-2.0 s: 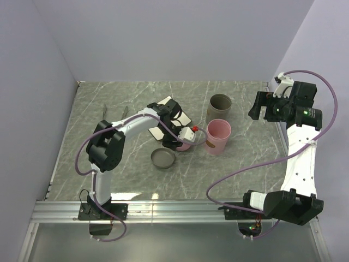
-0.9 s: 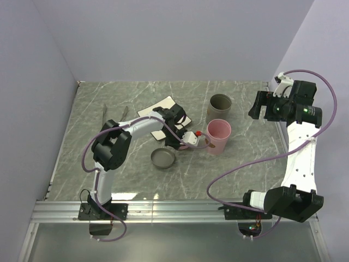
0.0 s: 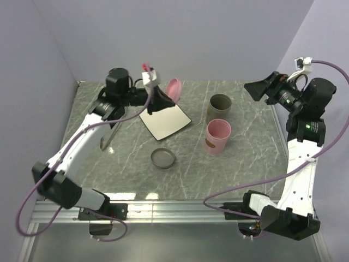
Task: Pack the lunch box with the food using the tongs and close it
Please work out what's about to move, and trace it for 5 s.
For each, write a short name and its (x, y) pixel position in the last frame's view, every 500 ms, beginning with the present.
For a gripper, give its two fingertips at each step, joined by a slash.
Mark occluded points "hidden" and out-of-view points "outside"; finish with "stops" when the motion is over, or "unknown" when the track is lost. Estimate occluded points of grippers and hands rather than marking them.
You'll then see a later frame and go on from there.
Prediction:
pink lid with brown strap: (173, 91) (170, 81) (169, 79) (170, 81) (169, 82) (170, 82) (173, 84) (193, 79) (216, 90) (218, 107) (219, 123)
robot's left gripper: (176, 104)/(176, 104) (171, 98)/(171, 98) (171, 95)/(171, 95) (171, 98)/(171, 98) (171, 98)/(171, 99) (173, 99)/(173, 99) (173, 97)/(174, 102) (165, 84)/(171, 100) (151, 90)/(163, 100) (147, 99)/(161, 107) (147, 101)/(161, 109)
robot's right gripper: (246, 84)/(260, 85) (206, 82)/(206, 90) (180, 84)/(178, 91) (178, 83)/(174, 89) (174, 87)/(171, 91) (175, 86)/(173, 89) (177, 88)/(177, 88) (197, 83)/(197, 83) (222, 92)/(222, 92) (224, 118)/(224, 118) (222, 122)/(222, 122)

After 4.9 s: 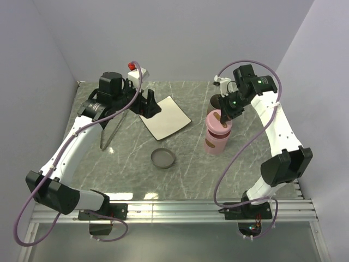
pink lid with brown strap: (219, 122) (218, 125) (219, 126) (220, 128) stops
robot's left gripper: (147, 101)/(161, 109) (147, 101)/(161, 109) (147, 101)/(161, 109) (147, 101)/(161, 109) (147, 101)/(161, 110) (147, 101)/(161, 110) (148, 102)/(162, 111) (148, 107)/(161, 118) (153, 135)/(156, 151) (163, 158)/(158, 171) (165, 169)/(162, 175)
robot's right gripper: (222, 122)/(222, 122) (222, 126)/(222, 126) (223, 129)/(223, 129) (223, 128)/(223, 128) (223, 129)/(223, 129) (223, 130)/(223, 130) (221, 130)/(224, 129) (220, 123)/(227, 119) (227, 114)/(238, 112) (230, 112)/(241, 111) (233, 112)/(244, 112)

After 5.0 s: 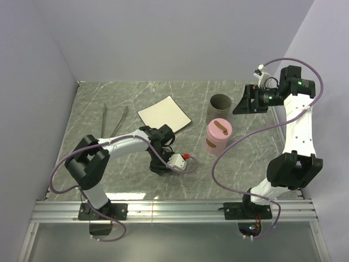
gray lid with brown strap: (163, 158) (165, 153) (165, 107) (161, 89) (159, 84) (161, 87) (162, 90) (170, 86) (191, 75) (209, 82) (215, 91)
robot's left gripper: (165, 169)/(162, 176) (167, 166)/(167, 166) (171, 121)/(171, 121) (170, 106)/(170, 106) (167, 100)/(167, 100) (170, 104)/(170, 104) (170, 104)/(171, 106) (163, 93)/(173, 115) (159, 92)/(173, 114) (155, 104)/(169, 123) (156, 113)/(167, 131)
robot's right gripper: (233, 112)/(244, 112) (230, 111)/(239, 112) (215, 96)/(218, 100) (184, 83)/(180, 90) (173, 84)/(166, 90) (168, 87)/(164, 90) (166, 89)/(166, 89) (171, 85)/(171, 85) (192, 67)/(192, 67) (217, 86)/(217, 86) (224, 92)/(224, 92)

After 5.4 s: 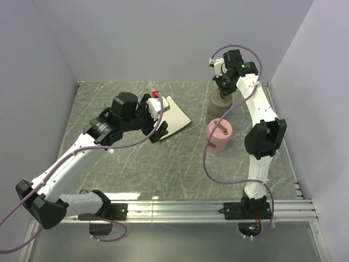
robot's right gripper: (223, 97)/(223, 97) (222, 97)/(222, 97) (224, 98)/(224, 98) (224, 99)/(224, 99) (224, 100)/(224, 100) (223, 102)/(223, 102) (221, 102)/(222, 102) (216, 103)/(225, 99) (236, 99)/(248, 97) (232, 132)/(242, 133) (227, 130)/(236, 133)

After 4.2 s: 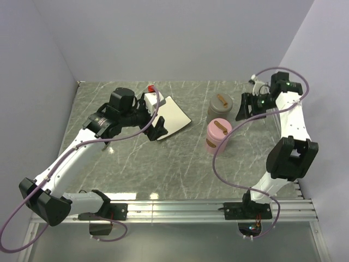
pink lid with brown strap: (219, 129) (218, 129) (211, 131) (192, 138) (184, 140) (178, 141) (177, 140) (176, 141) (164, 149) (160, 152) (160, 152)
gray lid with brown strap: (221, 104) (221, 104) (218, 103) (202, 102) stops
pink cylindrical container: (218, 138) (217, 138) (210, 140) (191, 146) (184, 148) (178, 149) (177, 148) (176, 149) (165, 156) (161, 159) (161, 159)
gray cylindrical container: (219, 111) (219, 111) (217, 111) (201, 110) stops
robot's left gripper: (157, 115)/(168, 132) (157, 115)/(167, 131) (157, 115)/(167, 131) (156, 116)/(167, 132) (156, 116)/(166, 132) (155, 117)/(166, 133) (155, 121)/(165, 138) (156, 119)/(165, 137) (156, 119)/(165, 137) (157, 97)/(168, 105) (162, 83)/(169, 79)
robot's right gripper: (236, 119)/(247, 119) (230, 129)/(239, 132) (219, 132)/(227, 134) (202, 147)/(209, 146) (196, 152)/(203, 150) (190, 156)/(195, 151) (189, 151)/(192, 143) (188, 151)/(185, 139) (176, 162)/(172, 151) (191, 141)/(193, 129) (228, 101)/(239, 100)

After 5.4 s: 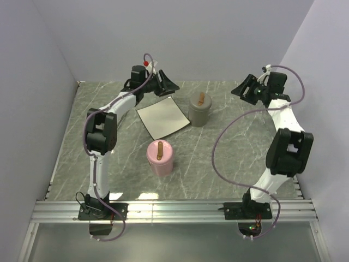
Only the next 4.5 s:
gray lid with brown strap: (200, 102) (201, 102) (207, 103) (210, 111) (208, 123) (201, 135) (199, 141) (199, 142) (193, 144) (187, 147)
gray cylindrical container: (200, 110) (200, 110) (205, 112) (208, 120) (206, 133) (200, 143) (198, 149) (198, 149) (192, 152) (187, 154)
robot's left gripper: (175, 92)/(179, 88) (186, 103)/(190, 101) (192, 107)/(195, 105) (197, 112)/(200, 110) (185, 110)/(188, 107) (180, 95)/(183, 94) (177, 97)/(180, 95) (154, 90)/(158, 93) (145, 104)/(149, 111) (141, 115)/(144, 123)
robot's right gripper: (232, 92)/(240, 97) (228, 96)/(234, 103) (218, 96)/(224, 102) (206, 102)/(211, 107) (200, 119)/(205, 125) (191, 127)/(197, 133) (193, 126)/(200, 132) (223, 124)/(229, 117) (207, 154)/(206, 141) (199, 160)/(197, 147)

